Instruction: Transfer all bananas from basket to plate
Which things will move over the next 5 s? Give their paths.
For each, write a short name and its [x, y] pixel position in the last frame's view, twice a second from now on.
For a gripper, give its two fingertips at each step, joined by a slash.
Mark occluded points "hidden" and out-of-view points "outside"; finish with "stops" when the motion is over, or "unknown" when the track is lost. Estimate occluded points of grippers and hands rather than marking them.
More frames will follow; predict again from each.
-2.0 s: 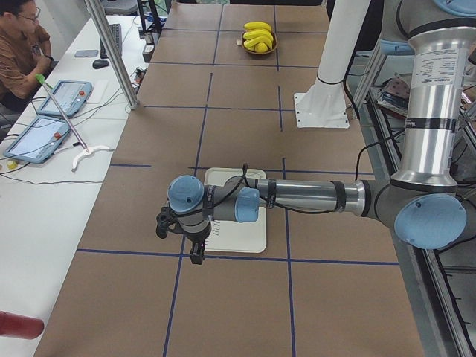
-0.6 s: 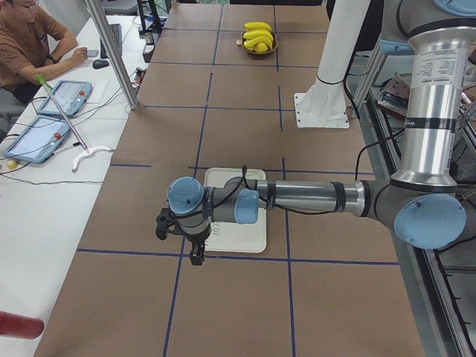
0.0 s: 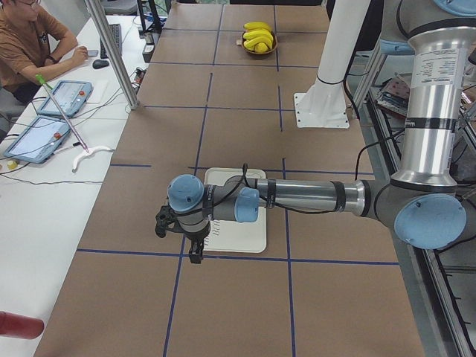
yellow banana: [258, 26] [258, 26] [258, 26] [258, 26] [258, 26] [258, 26] [258, 26] [257, 26] [257, 20] [256, 11] [254, 2]
robot's right gripper: outside [256, 8]/[256, 2] [262, 17]/[261, 11] [265, 24]/[263, 18] [266, 28]/[264, 22] [267, 30]/[264, 24] [266, 31]/[264, 25] [266, 31]/[264, 26] [266, 31]/[265, 28] [269, 26]/[267, 24] [265, 7]/[263, 4]

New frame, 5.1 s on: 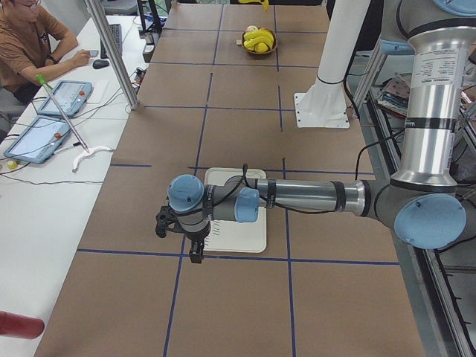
yellow banana: [254, 1] [239, 15] [224, 28] [231, 48] [238, 62] [243, 66] [245, 66] [247, 67] stops
robot's left gripper: [200, 258]/[204, 231] [197, 254]/[202, 227] [183, 229]/[191, 205] [187, 175]/[191, 154] [199, 117]/[199, 96] [216, 88]/[214, 68] [233, 80]/[233, 60] [238, 75]/[238, 55] [242, 74]/[242, 57] [242, 69]/[241, 61] [241, 70]/[241, 62]
robot's right gripper: [263, 5]/[262, 2] [244, 7]/[242, 5] [234, 33]/[233, 31] [239, 59]/[239, 57] [247, 68]/[247, 67] [252, 71]/[251, 70] [255, 71]/[254, 71] [257, 72]/[256, 72] stops

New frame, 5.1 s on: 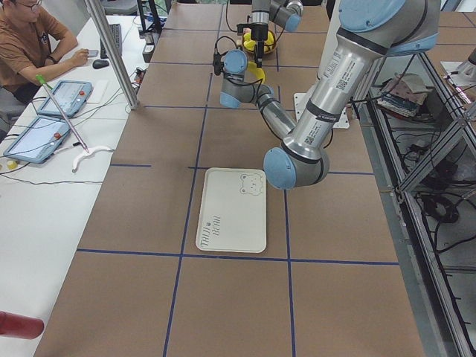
yellow banana: [248, 68] [237, 102] [225, 135] [221, 164] [224, 188] [228, 212] [229, 226] stops
robot's left gripper: [241, 70]/[241, 62] [234, 81]/[234, 73] [216, 120]/[215, 112] [213, 182]/[213, 173] [225, 211]/[224, 202] [225, 224]/[224, 215] [223, 231]/[221, 219] [220, 224]/[219, 203] [216, 209]/[215, 187] stops
robot's right gripper: [258, 69]/[256, 70] [260, 62]/[257, 64] [255, 57]/[253, 58] [250, 56]/[249, 55] [248, 55]/[248, 55] [248, 56]/[248, 55] [246, 55]/[247, 54] [242, 50]/[244, 48] [249, 40]/[251, 36] [255, 34]/[256, 27] [261, 33]/[261, 26]

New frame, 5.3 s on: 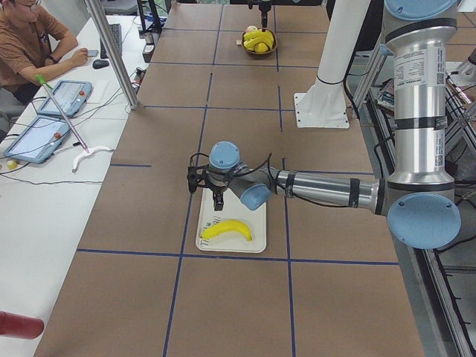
yellow banana: [259, 34] [259, 34] [259, 32] [258, 30] [258, 28] [258, 24] [252, 32] [244, 45] [237, 58] [240, 64] [243, 69]
robot's left gripper: [216, 206]/[215, 185] [215, 206]/[214, 184] [215, 205]/[214, 183] [215, 205]/[214, 183] [215, 205]/[214, 183] [214, 204]/[213, 182] [213, 200]/[212, 179] [206, 161]/[206, 141] [211, 117]/[209, 98] [225, 92]/[223, 73] [235, 85]/[233, 66]
robot's right gripper: [264, 34]/[264, 27] [266, 37]/[265, 31] [265, 38]/[265, 33] [265, 37]/[265, 34] [265, 32]/[264, 29] [265, 24]/[264, 22] [255, 26]/[254, 26] [243, 40]/[242, 40] [243, 57]/[242, 57] [249, 69]/[248, 69] [254, 74]/[253, 74]

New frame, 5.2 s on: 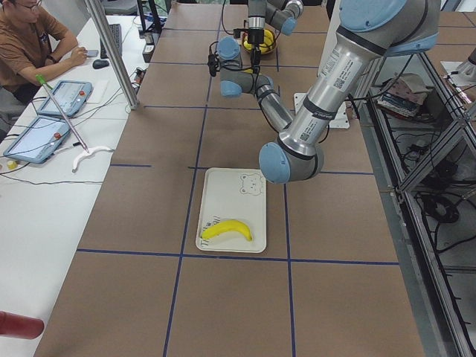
yellow banana: [245, 71] [245, 71] [245, 72] [245, 73] [242, 94] [235, 127] [230, 160] [232, 184] [232, 202] [231, 209] [229, 216]
robot's left gripper: [237, 84]/[236, 65] [243, 82]/[241, 66] [244, 77]/[244, 70] [244, 78]/[244, 70] [236, 87]/[235, 80] [227, 115]/[225, 108] [225, 162]/[223, 155] [227, 191]/[225, 184] [225, 211]/[223, 204] [223, 214]/[219, 196] [225, 194]/[222, 176]
robot's right gripper: [255, 75]/[253, 74] [255, 75]/[254, 74] [255, 74]/[254, 74] [256, 72]/[253, 72] [257, 66]/[254, 67] [254, 60]/[252, 59] [247, 52]/[248, 49] [246, 50]/[247, 48] stops

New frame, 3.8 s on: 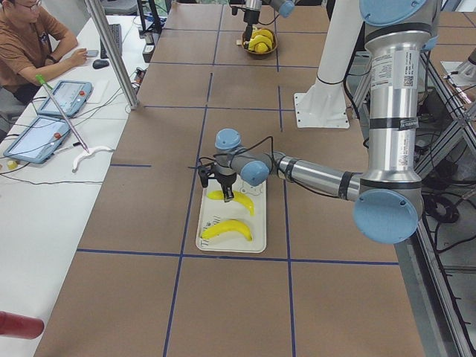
yellow banana: [233, 199] [231, 206] [230, 213] [229, 217] stops
robot's left gripper: [226, 202]/[225, 195] [223, 219]/[219, 204] [225, 201]/[222, 183] [224, 190]/[221, 171] [223, 186]/[221, 168] stops
robot's right gripper: [246, 50]/[246, 48] [245, 50]/[246, 48] [245, 49]/[246, 47] [250, 43]/[251, 39] [255, 36]/[253, 30] [257, 38]/[255, 33] [259, 39]/[257, 34] [263, 42]/[260, 38] [263, 44]/[261, 40] [263, 43]/[262, 41] [261, 34]/[259, 33]

